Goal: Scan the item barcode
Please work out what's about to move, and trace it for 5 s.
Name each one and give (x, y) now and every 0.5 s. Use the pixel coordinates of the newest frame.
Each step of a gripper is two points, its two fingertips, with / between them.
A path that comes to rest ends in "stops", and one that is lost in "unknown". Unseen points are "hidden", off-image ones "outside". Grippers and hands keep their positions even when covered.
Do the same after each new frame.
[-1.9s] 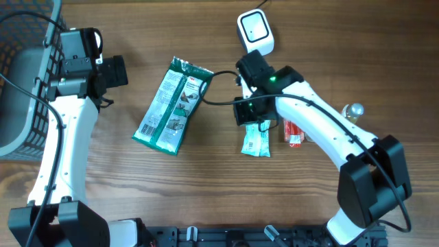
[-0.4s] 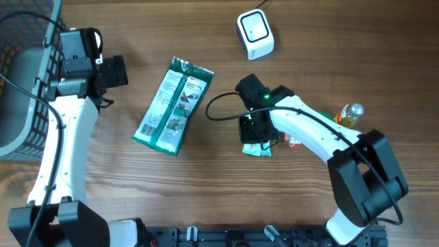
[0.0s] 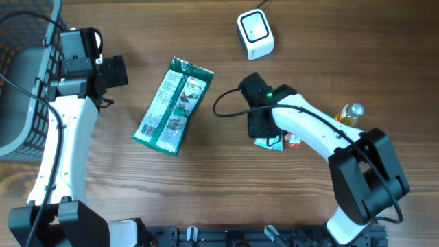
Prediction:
green 3M glove package: (174, 106) (174, 106) (174, 106) (174, 106) (174, 106) (174, 106) (176, 106) (177, 106) (186, 106) (192, 106) (192, 106)
robot's left gripper: (79, 73)/(117, 68) (79, 73)/(117, 68) (77, 66)/(115, 60) (111, 73)/(145, 70) (149, 96)/(153, 96) (153, 103)/(156, 102) (157, 106)/(160, 105) (158, 106)/(160, 105) (166, 109)/(169, 108) (173, 109)/(175, 109) (173, 109)/(175, 109)
robot's right gripper: (265, 132)/(265, 132) (228, 113)/(237, 112) (215, 109)/(231, 109) (212, 105)/(232, 106) (213, 104)/(235, 105) (213, 104)/(235, 105) (214, 103)/(236, 104) (215, 109)/(237, 110) (209, 119)/(222, 121) (205, 117)/(218, 119) (197, 123)/(206, 125)

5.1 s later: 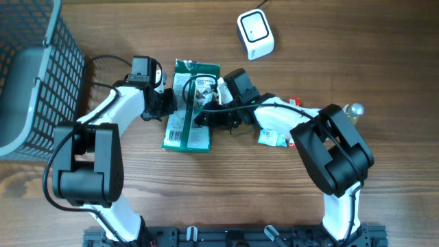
green 3M glove package: (192, 106) (191, 104) (191, 107) (192, 107) (196, 100) (204, 81) (204, 81) (202, 63) (205, 27) (239, 5) (229, 17)
robot's left gripper: (173, 109)/(175, 109) (173, 109)/(175, 109) (173, 109)/(175, 108) (168, 108)/(175, 106) (126, 94)/(154, 83) stops
robot's right gripper: (196, 122)/(205, 123) (191, 117)/(199, 118) (184, 126)/(190, 126) (191, 133)/(195, 133) (200, 122)/(200, 122) (206, 108)/(206, 108) (206, 108)/(206, 108) (214, 79)/(215, 79) (228, 38)/(229, 37) outside (242, 17)/(242, 17)

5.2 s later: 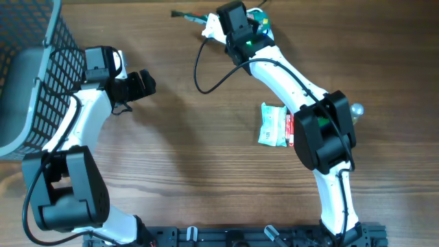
green 3M glove package: (224, 22) (222, 17) (223, 51) (223, 70) (224, 83) (224, 97) (213, 105) stops
robot's right gripper: (240, 30)/(240, 30) (237, 30)/(237, 29) (228, 69)/(228, 69) (228, 93)/(229, 93) (222, 98)/(223, 98) (220, 107)/(228, 107) (226, 103)/(242, 101) (230, 90)/(262, 87) (216, 60)/(248, 58) (216, 60)/(248, 58) (224, 27)/(263, 25)

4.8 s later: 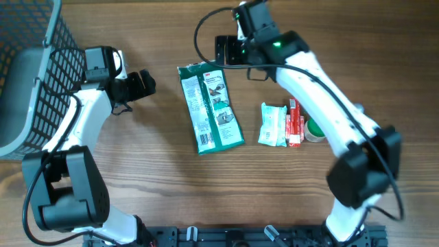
robot's left gripper: (126, 94)/(154, 83) (126, 94)/(154, 83) (126, 94)/(154, 83) (126, 94)/(154, 83) (126, 94)/(154, 83) (126, 94)/(154, 83) (126, 94)/(154, 83) (126, 93)/(153, 82) (77, 64)/(119, 56) (48, 119)/(103, 119) (101, 156)/(137, 148)
robot's right gripper: (217, 47)/(250, 45) (258, 13)/(303, 10) (355, 17)/(413, 18) (343, 112)/(395, 101) (305, 129)/(343, 119) (301, 133)/(337, 123) stops

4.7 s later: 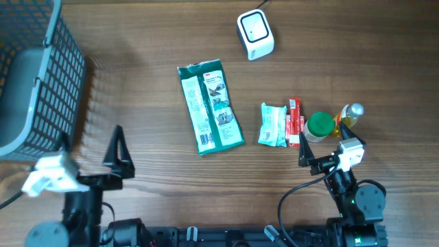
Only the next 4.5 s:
robot's left gripper: (69, 129)/(116, 125) (107, 160)/(142, 152) (107, 172)/(142, 162) (74, 124)/(124, 132) (101, 120)/(141, 123) (113, 132)/(147, 129) stops

